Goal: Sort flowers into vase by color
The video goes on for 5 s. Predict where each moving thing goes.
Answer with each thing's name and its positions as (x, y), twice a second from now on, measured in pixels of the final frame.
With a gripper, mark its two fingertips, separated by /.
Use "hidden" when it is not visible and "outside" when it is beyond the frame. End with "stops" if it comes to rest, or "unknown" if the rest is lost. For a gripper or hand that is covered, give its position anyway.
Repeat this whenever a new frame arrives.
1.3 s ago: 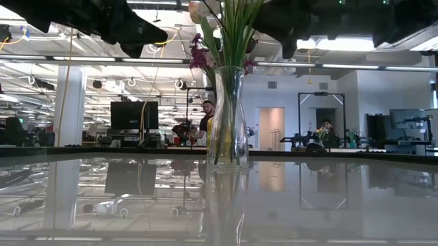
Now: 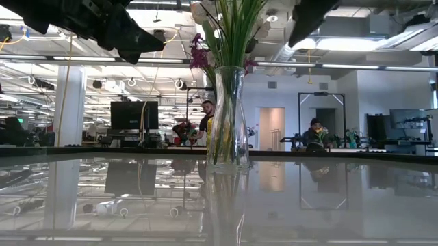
robot's left gripper: (162, 46)/(162, 46) (151, 23)/(151, 23) (137, 26)/(137, 26) (135, 49)/(135, 49) (130, 71)/(130, 71) (116, 66)/(116, 66) (120, 73)/(120, 73) (119, 68)/(119, 68) stops
robot's right gripper: (292, 37)/(287, 46) (367, 51)/(355, 60) (320, 68)/(319, 71) (310, 62)/(310, 62) (319, 70)/(319, 70) (320, 78)/(320, 78) (320, 86)/(320, 86) (325, 82)/(325, 82) (343, 93)/(343, 94) (344, 84)/(344, 84) (344, 87)/(343, 88)

